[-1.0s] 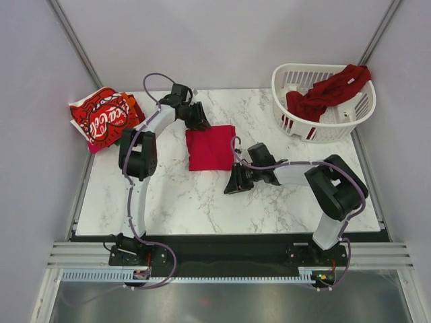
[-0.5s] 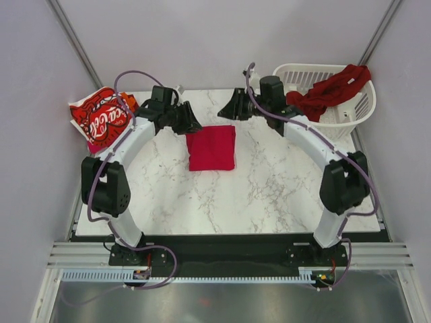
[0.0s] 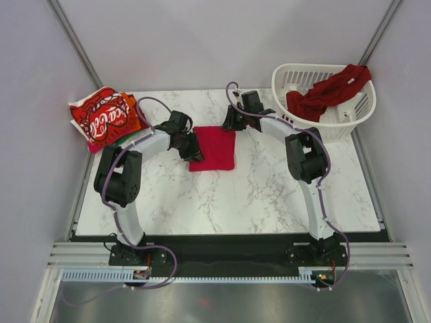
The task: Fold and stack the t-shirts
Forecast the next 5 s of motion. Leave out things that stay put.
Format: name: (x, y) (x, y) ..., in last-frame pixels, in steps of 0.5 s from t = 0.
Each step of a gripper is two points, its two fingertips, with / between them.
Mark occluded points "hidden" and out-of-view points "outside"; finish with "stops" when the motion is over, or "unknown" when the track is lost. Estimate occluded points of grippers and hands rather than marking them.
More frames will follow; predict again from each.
folded crimson t-shirt: (211, 148) (210, 152) (210, 153) (210, 153) (210, 153) (213, 153) (214, 151) (200, 138) (177, 114) (138, 88) (100, 89)
robot's left gripper: (199, 160)/(204, 159) (196, 167)/(201, 166) (167, 143)/(185, 135) (171, 144)/(187, 136) (185, 144)/(196, 134) (193, 143)/(200, 137) (202, 140)/(202, 140) (194, 114)/(194, 114) (178, 98)/(178, 98) (127, 59)/(127, 59) (94, 75)/(94, 75)
robot's right gripper: (223, 128)/(227, 128) (236, 126)/(241, 127) (240, 135)/(250, 137) (238, 183)/(249, 183) stops

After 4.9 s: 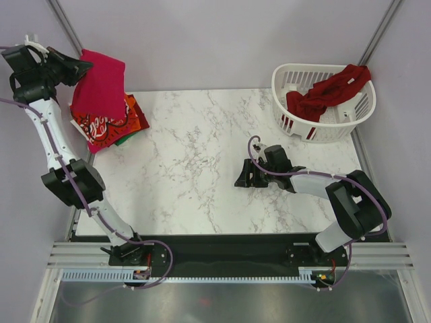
folded crimson t-shirt: (100, 85) (102, 104) (101, 114) stops
robot's left gripper: (93, 65)/(93, 65) (93, 96)/(95, 90) (79, 109)/(85, 98) (59, 95)/(61, 91) (85, 100)/(85, 100) (94, 104)/(94, 104) (97, 99)/(98, 98) (85, 67)/(103, 53) (175, 104)/(195, 104) (208, 135)/(229, 145) (206, 125)/(227, 136)

